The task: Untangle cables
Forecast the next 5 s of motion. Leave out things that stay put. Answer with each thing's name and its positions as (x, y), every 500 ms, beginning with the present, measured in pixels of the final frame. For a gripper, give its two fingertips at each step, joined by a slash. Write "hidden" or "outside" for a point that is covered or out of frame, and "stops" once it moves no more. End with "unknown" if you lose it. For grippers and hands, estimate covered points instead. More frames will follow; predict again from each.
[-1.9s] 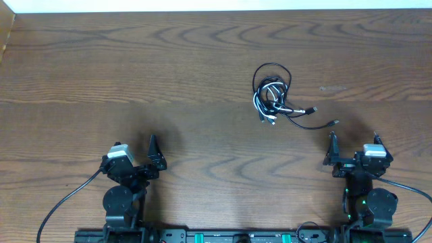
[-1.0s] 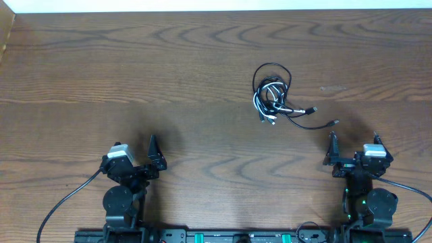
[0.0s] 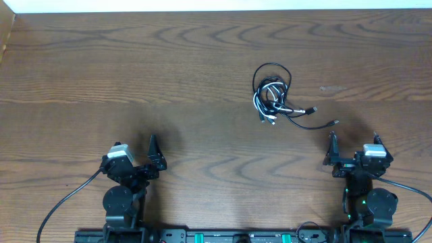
robot's left gripper: (122, 144)/(154, 137) (122, 144)/(154, 137) (122, 144)/(154, 137) (122, 144)/(154, 137) (121, 137)/(152, 131) (94, 123)/(131, 120) (101, 65)/(144, 62) (97, 85)/(145, 90) (110, 105)/(154, 109) (119, 100)/(161, 105) (128, 107)/(166, 109)
robot's right gripper: (333, 135)/(373, 136) (333, 135)/(373, 136) (333, 135)/(373, 136) (334, 134)/(374, 136) (341, 129)/(383, 132) (341, 130)/(389, 123) (353, 109)/(407, 100) (352, 101)/(405, 87) (346, 118)/(400, 96) (341, 123)/(392, 98) (345, 111)/(393, 99)

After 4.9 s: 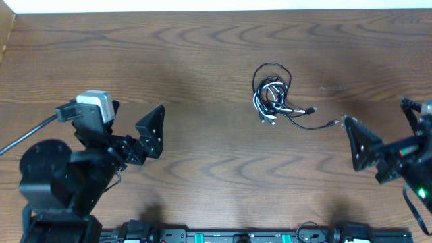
robot's left gripper: (123, 104)/(163, 107) (145, 115)/(180, 117) (189, 88)/(217, 109) (209, 87)/(232, 108) (230, 86)/(252, 105) (238, 73)/(261, 87) (247, 85)/(269, 92) (254, 90)/(275, 97) (253, 86)/(272, 91) (251, 81)/(268, 80) (260, 90)/(263, 90)
robot's right gripper: (347, 116)/(398, 101) (327, 103)/(366, 93) (311, 116)/(345, 102) (310, 116)/(332, 109) (306, 117)/(330, 108) (298, 107)/(321, 95) (293, 90)/(317, 75) (291, 91)/(315, 76) (288, 93)/(311, 77) (284, 95)/(306, 78) (283, 95)/(307, 78)

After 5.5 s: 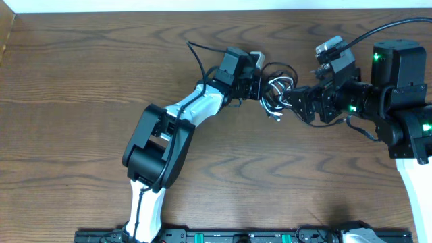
long black cable: (289, 96) (289, 97) (283, 105) (283, 111) (275, 109) (261, 104) (252, 93) (241, 77) (234, 74) (254, 78) (255, 97)
short black cable: (281, 92) (274, 86) (271, 103) (273, 110) (263, 106) (248, 104) (228, 99) (188, 82) (133, 76) (133, 69) (187, 80)
white cable: (277, 98) (269, 92) (263, 107) (264, 115) (257, 109) (242, 100) (225, 95) (184, 75) (142, 77) (146, 77) (193, 89)
robot's left gripper: (268, 86)/(270, 86) (260, 77)/(262, 77) (252, 90)/(255, 91) (260, 98)/(263, 100) (252, 94)/(255, 95) (233, 87)/(236, 88) (211, 80)/(214, 81) (161, 69)/(165, 69) (100, 65)/(105, 64) (110, 62)/(115, 62) (194, 69)/(197, 70)
robot's right gripper: (286, 94)/(314, 75) (293, 83)/(328, 64) (289, 82)/(317, 65) (274, 89)/(281, 82) (277, 85)/(277, 85) (289, 79)/(289, 79) (312, 75)/(312, 75) (349, 72)/(349, 72) (397, 74)/(397, 74) (411, 79)/outside (332, 85)/(381, 70)

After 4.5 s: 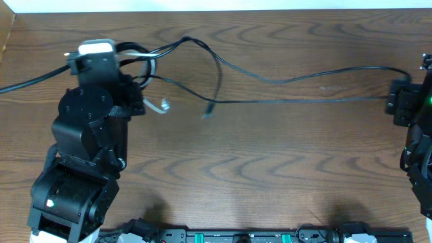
long black cable: (254, 78) (255, 97) (261, 111) (271, 115) (274, 123) (278, 136) (294, 143) (310, 150) (323, 156) stops
short black cable: (133, 69) (187, 80) (228, 89) (246, 94) (252, 97) (257, 99) (289, 99) (322, 99) (348, 99) stops
white cable: (146, 77) (193, 89) (231, 100) (246, 107) (251, 111) (252, 114) (286, 111) (319, 108) (346, 106) stops
robot's left gripper: (110, 62)/(115, 62) (194, 69)/(197, 70) (236, 76)/(239, 78) (245, 77)/(248, 78) (253, 82)/(255, 83) (261, 86)/(263, 86) (216, 59)/(219, 59) (159, 54)/(162, 53) (154, 60)/(156, 60) (198, 81)/(200, 82) (200, 84)/(203, 86)
robot's right gripper: (411, 79)/outside (332, 85)/(381, 70) (283, 102)/(309, 78) (274, 98)/(289, 80) (270, 102)/(286, 78) (274, 90)/(274, 90) (293, 81)/(293, 81) (329, 75)/(329, 75) (340, 74)/(340, 74) (340, 90)/(348, 87) (343, 109)/(379, 101)

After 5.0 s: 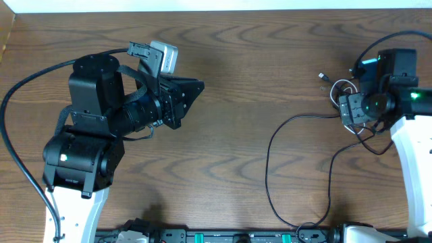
long black cable: (323, 156) (323, 156) (323, 156) (321, 154) (302, 126) (266, 88) (252, 94) (253, 99) (253, 100) (250, 107) (267, 105)
short black cable: (348, 99) (348, 99) (348, 99) (347, 98) (322, 64) (269, 18) (253, 28) (255, 36) (253, 35) (249, 39) (279, 41)
white cable: (346, 106) (346, 105) (346, 105) (343, 100) (316, 69) (267, 29) (251, 37) (254, 46) (254, 44) (252, 49) (277, 51)
robot's left gripper: (200, 84)/(203, 86) (200, 84)/(203, 85) (200, 84)/(203, 85) (200, 83)/(203, 84) (196, 80)/(199, 81) (230, 71)/(233, 72) (227, 58)/(233, 62) (230, 38)/(240, 44) (240, 40)/(250, 47) (244, 46)/(245, 46) (238, 52)/(239, 53)
robot's right gripper: (343, 109)/(379, 101) (346, 121)/(377, 117) (340, 121)/(372, 118) (345, 117)/(345, 117) (322, 69)/(322, 69) (261, 34)/(261, 34) (250, 44)/(250, 44) (256, 55)/(256, 55) (253, 53)/(253, 53) (245, 58)/(245, 58) (292, 44)/(292, 44)

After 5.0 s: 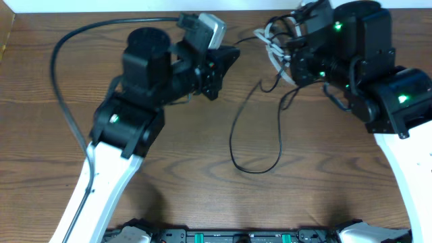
long black cable: (267, 105) (273, 94) (262, 104) (257, 101) (257, 100) (257, 101) (258, 102) (258, 100) (259, 100) (262, 100) (265, 101)
short black cable: (279, 41) (283, 28) (248, 51) (243, 45) (242, 42) (242, 41) (244, 39) (245, 35) (250, 35) (262, 37) (275, 39)
white cable: (277, 51) (279, 42) (247, 70) (238, 61) (241, 60) (243, 62) (245, 61) (246, 58) (247, 55) (248, 50) (250, 46)
robot's left gripper: (238, 52)/(239, 53) (218, 54)/(234, 67) (212, 49)/(228, 49) (203, 54)/(215, 45) (212, 44)/(219, 38) (223, 48)/(229, 42) (227, 43)/(233, 37) (230, 35)/(236, 29) (231, 36)/(237, 29) (232, 33)/(233, 32) (199, 25)/(200, 24)
robot's right gripper: (292, 44)/(292, 44) (291, 36)/(291, 36) (255, 63)/(255, 63) (251, 56)/(251, 56) (251, 54)/(251, 54) (249, 54)/(249, 54) (247, 55)/(247, 55) (248, 52)/(248, 52) (246, 45)/(246, 45) (255, 48)/(255, 48) (293, 40)/(293, 40)

